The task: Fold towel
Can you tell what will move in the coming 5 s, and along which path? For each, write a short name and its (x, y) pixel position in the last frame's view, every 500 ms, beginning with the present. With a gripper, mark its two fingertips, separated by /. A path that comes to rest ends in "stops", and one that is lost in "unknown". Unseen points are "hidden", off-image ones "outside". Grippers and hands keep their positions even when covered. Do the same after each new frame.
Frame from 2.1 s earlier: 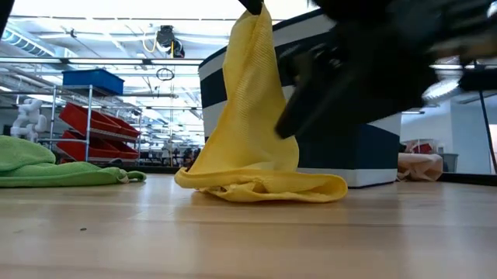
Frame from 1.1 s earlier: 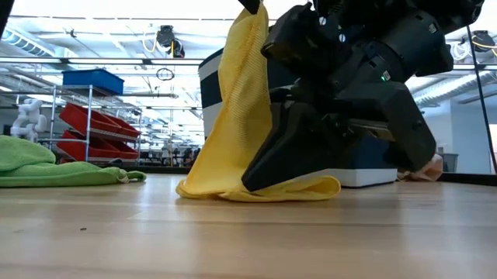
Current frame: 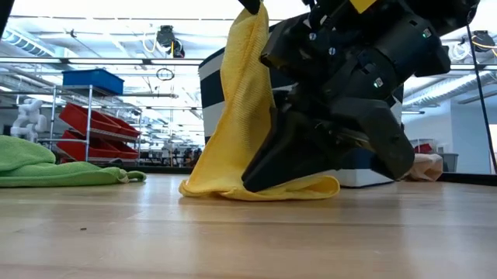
yellow towel: (253, 128) (255, 128) (258, 129) (266, 127) (269, 128) (270, 127) (272, 127) (312, 121) (375, 112) (439, 102) (408, 125)
robot's left gripper: (259, 5)/(259, 5) (256, 6)/(256, 6) (258, 5)/(258, 5) (286, 3)/(286, 3) (288, 5)/(288, 5) (292, 3)/(292, 3) (292, 3)/(292, 3) outside outside outside outside
robot's right gripper: (249, 186)/(247, 182) (260, 156)/(260, 156) outside outside outside outside outside outside outside outside outside

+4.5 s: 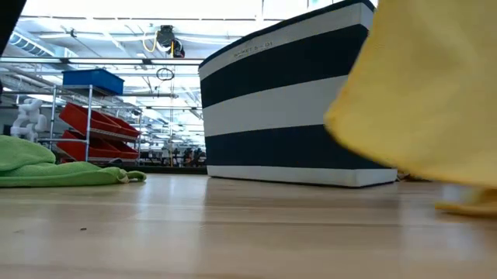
yellow towel: (439, 102) (408, 125) (377, 147) (369, 160) (366, 171) (378, 142) (405, 89) (441, 48) (449, 51) (444, 40) hidden
robot's left gripper: outside outside (335, 20)/(335, 20) (323, 79)/(323, 79) (316, 103)/(316, 103) (306, 99)/(306, 99) outside outside outside outside outside
robot's right gripper: outside outside outside (365, 138)/(343, 130) (321, 212)/(311, 204) (346, 151)/(346, 151) outside outside outside outside outside

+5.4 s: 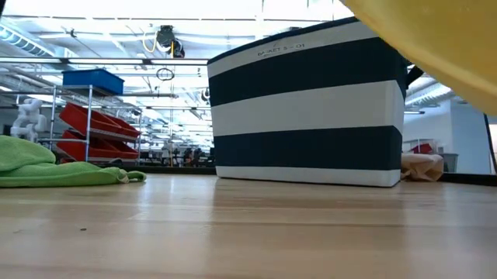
yellow towel: (447, 37) (435, 97) (423, 124) (412, 151) (402, 161) (392, 172) (384, 180) stops
robot's left gripper: outside (360, 29)/(360, 29) (322, 62)/(326, 65) (313, 56)/(322, 62) (304, 35)/(312, 42) outside outside outside outside outside outside
robot's right gripper: outside outside outside (363, 55)/(362, 55) (356, 53)/(335, 52) (475, 1)/(419, 29) outside outside outside outside outside

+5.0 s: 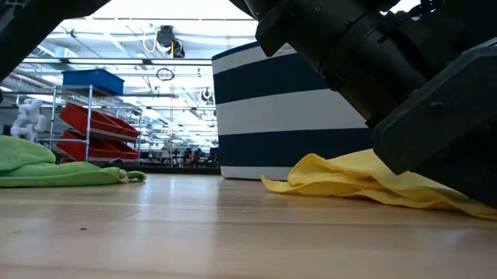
yellow towel: (386, 181) (386, 181) (415, 159) (449, 124) hidden (488, 74) (468, 66) (447, 84) (465, 63) (459, 85) (434, 137)
robot's left gripper: outside outside outside outside outside outside outside outside outside outside (384, 65)/(384, 65)

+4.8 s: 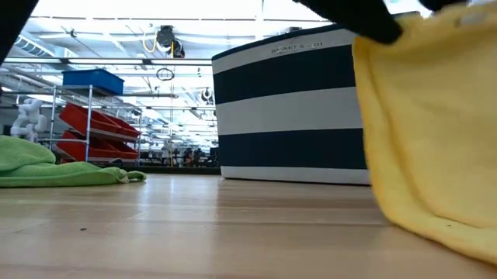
yellow towel: (435, 132) (433, 145) (441, 128) (445, 144) (449, 160) (448, 179) (444, 199) (441, 211) stops
robot's left gripper: (390, 30)/(390, 30) (406, 39)/(406, 39) (448, 6)/(448, 6) outside outside outside outside outside outside outside outside

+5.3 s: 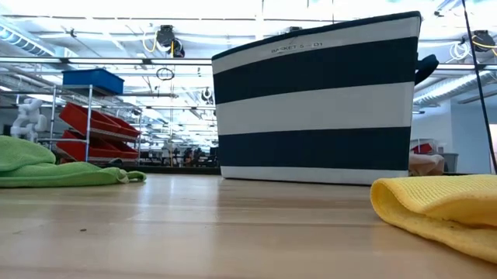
robot's left gripper: outside outside outside outside outside (107, 23)/(100, 16) (127, 60)/(121, 54) (143, 87)/(139, 83) (152, 84)/(148, 79) (152, 90)/(150, 84) (141, 118)/(138, 113)

